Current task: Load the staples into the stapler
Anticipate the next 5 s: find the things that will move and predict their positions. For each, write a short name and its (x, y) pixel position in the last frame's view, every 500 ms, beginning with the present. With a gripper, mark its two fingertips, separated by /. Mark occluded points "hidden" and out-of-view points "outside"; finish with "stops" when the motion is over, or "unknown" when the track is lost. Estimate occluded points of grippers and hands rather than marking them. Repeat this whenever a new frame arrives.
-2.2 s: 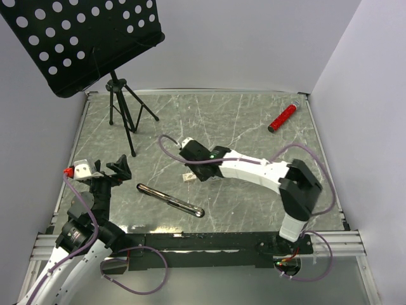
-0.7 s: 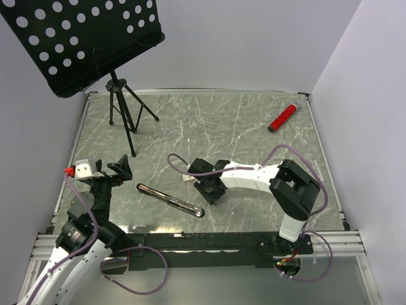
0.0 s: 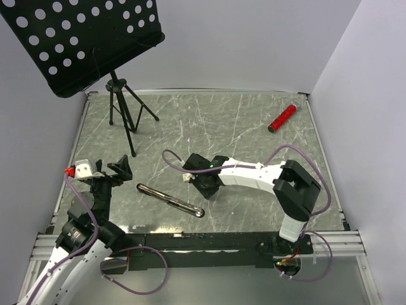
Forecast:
robot's left gripper: (101, 159)/(125, 155) (100, 160)/(124, 155) (99, 160)/(123, 154) (99, 160)/(123, 154) (99, 160)/(123, 154) (99, 160)/(123, 154) (99, 160)/(123, 154) (99, 160)/(123, 154) (120, 160)/(143, 157) (126, 178)/(146, 167) (132, 190)/(147, 177)
robot's right gripper: (207, 197)/(208, 196) (191, 198)/(192, 196) (188, 203)/(188, 201) (187, 204)/(188, 203) (188, 206)/(189, 205) (189, 206)/(189, 205) (188, 208)/(190, 204) (187, 209)/(191, 201) (195, 208)/(204, 196) (199, 217)/(207, 206) (196, 214)/(201, 207)

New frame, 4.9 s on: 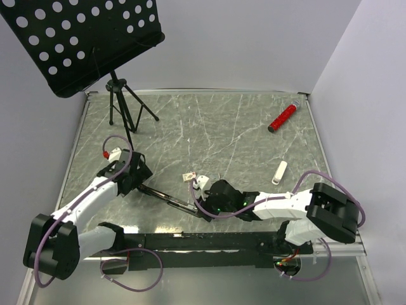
black stapler: (171, 200) (171, 200) (170, 200) (168, 199) (167, 199) (166, 198) stops
robot's left gripper: (130, 188)/(147, 175) (135, 192)/(146, 181) (137, 191)/(145, 182) (138, 188)/(142, 182) (138, 183)/(142, 177) (154, 191)/(157, 186) (158, 204)/(168, 190) (132, 188)/(144, 170) (124, 171)/(139, 157) (132, 177)/(144, 167) (136, 172)/(143, 167)
robot's right gripper: (197, 214)/(202, 206) (197, 214)/(200, 209) (195, 213)/(197, 209) (195, 213)/(196, 210) (193, 212)/(194, 209) (190, 211)/(191, 208) (187, 212)/(189, 209) (186, 213)/(187, 210) (186, 212)/(188, 210) (187, 212)/(188, 209) (189, 209)/(190, 207)

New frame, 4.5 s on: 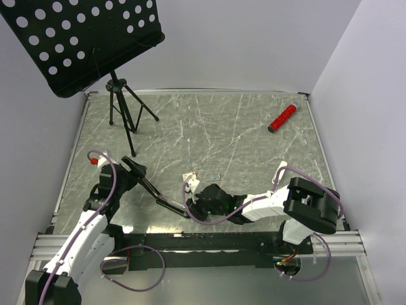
black stapler: (162, 196) (165, 195) (167, 195) (172, 196) (178, 199) hidden hidden hidden hidden (188, 201) (188, 201)
robot's left gripper: (131, 178)/(144, 167) (135, 173)/(144, 167) (138, 170)/(143, 167) (151, 172)/(157, 170) (164, 177)/(172, 176) (171, 183)/(180, 183) (176, 185)/(185, 185) (182, 187)/(194, 186) (184, 191)/(201, 186) (154, 181)/(170, 169) (135, 181)/(151, 168)
robot's right gripper: (187, 212)/(188, 209) (189, 210)/(190, 207) (189, 209)/(191, 206) (191, 209)/(193, 206) (192, 208)/(193, 205) (192, 207)/(194, 204) (192, 206)/(195, 202) (192, 206)/(196, 201) (193, 209)/(200, 200) (196, 211)/(209, 196) (198, 204)/(208, 187)

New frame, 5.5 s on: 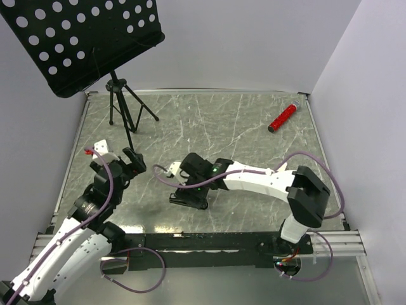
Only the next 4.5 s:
black stapler: (188, 201) (188, 201) (188, 201) (187, 199) (200, 178) (240, 161) (259, 167) (263, 168) stops
robot's left gripper: (119, 163)/(140, 155) (99, 160)/(122, 150) (98, 159)/(121, 149) (98, 159)/(121, 149) (97, 159)/(121, 149) (96, 159)/(120, 149) (97, 159)/(120, 149) (65, 154)/(88, 140) (49, 152)/(71, 137) (65, 153)/(83, 138)
robot's right gripper: (191, 205)/(197, 189) (194, 203)/(196, 196) (194, 206)/(196, 200) (192, 205)/(194, 200) (199, 187)/(203, 182) (250, 168)/(256, 168) (258, 170)/(268, 172) (275, 137)/(297, 145) (298, 154)/(322, 162) (300, 155)/(324, 163)

